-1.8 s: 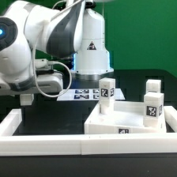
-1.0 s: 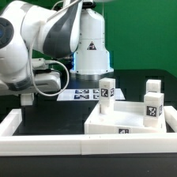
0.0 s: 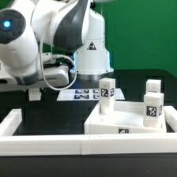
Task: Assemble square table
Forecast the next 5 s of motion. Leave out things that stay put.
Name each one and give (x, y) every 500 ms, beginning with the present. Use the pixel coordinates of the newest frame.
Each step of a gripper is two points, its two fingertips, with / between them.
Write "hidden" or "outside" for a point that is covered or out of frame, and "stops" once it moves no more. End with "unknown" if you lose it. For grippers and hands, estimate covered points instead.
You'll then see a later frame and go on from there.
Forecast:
white table leg: (36, 93) (36, 87) (39, 82) (37, 74) (35, 73) (36, 72) (49, 71) (62, 70) (72, 71) (79, 71) (81, 73)
gripper: (29, 92)/(39, 91) (29, 88)/(39, 86) (32, 81)/(43, 80) (29, 73)/(41, 72) (29, 73)/(41, 73) (27, 67)/(39, 68) (42, 68)/(54, 69) (56, 65)/(69, 65) (56, 66)/(69, 67) (75, 67)/(89, 66) (70, 66)/(84, 66)

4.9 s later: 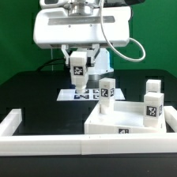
white table leg: (79, 71) (90, 81) (101, 91) (101, 95) (100, 99) (98, 102) (98, 104) (96, 104) (92, 103) stops
gripper: (73, 67)/(87, 66) (80, 70)/(94, 70) (94, 85)/(108, 85) (94, 87)/(108, 87) (92, 93)/(106, 94) (91, 97)/(105, 97) (91, 99)/(105, 99) (88, 100)/(109, 100) (83, 99)/(114, 101) (75, 91)/(107, 91) (83, 93)/(114, 90)

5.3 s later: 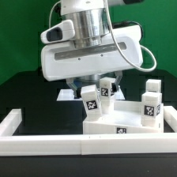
white table leg: (92, 103) (92, 103) (95, 103) (98, 103) (100, 104) (103, 104) (109, 105) (110, 105) (111, 105) stops
white square tabletop with legs: (126, 116) (126, 116) (126, 116) (128, 116) (131, 116) (133, 115) (136, 115) stops
gripper: (81, 97)/(111, 92) (82, 98)/(113, 93) (84, 99)/(108, 95) (89, 99)/(103, 97) (91, 99)/(104, 98) (96, 98)/(107, 100) (104, 97)/(110, 101) (101, 97)/(116, 104) (95, 99)/(123, 101) (97, 101)/(129, 100) (98, 104)/(128, 101)

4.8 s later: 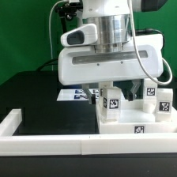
gripper: (96, 103)/(128, 101) (101, 104)/(123, 102) (105, 103)/(119, 102) (103, 103)/(116, 104) (103, 102)/(111, 105) (105, 102)/(109, 106) (103, 101)/(123, 106) (101, 102)/(130, 104) (96, 103)/(128, 102) (102, 103)/(118, 102) (103, 103)/(117, 103)

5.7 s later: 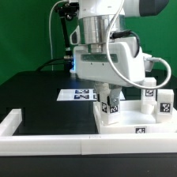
gripper: (104, 102)/(111, 105) (105, 102)/(110, 105) (99, 102)/(120, 106) (95, 103)/(126, 104) (93, 104)/(126, 102) (101, 103)/(116, 103) (102, 103)/(116, 103) (103, 103)/(116, 104) (106, 102)/(113, 105) (108, 101)/(112, 106) (102, 101)/(122, 106)

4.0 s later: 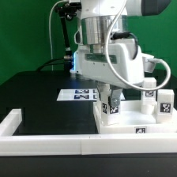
gripper: (106, 102)/(113, 105) (108, 101)/(112, 106) (102, 101)/(122, 106) (99, 103)/(128, 104) (97, 103)/(130, 102) (102, 103)/(122, 101) (104, 103)/(118, 102) (104, 101)/(116, 103) (107, 101)/(113, 104) (104, 100)/(118, 105) (99, 101)/(127, 104)

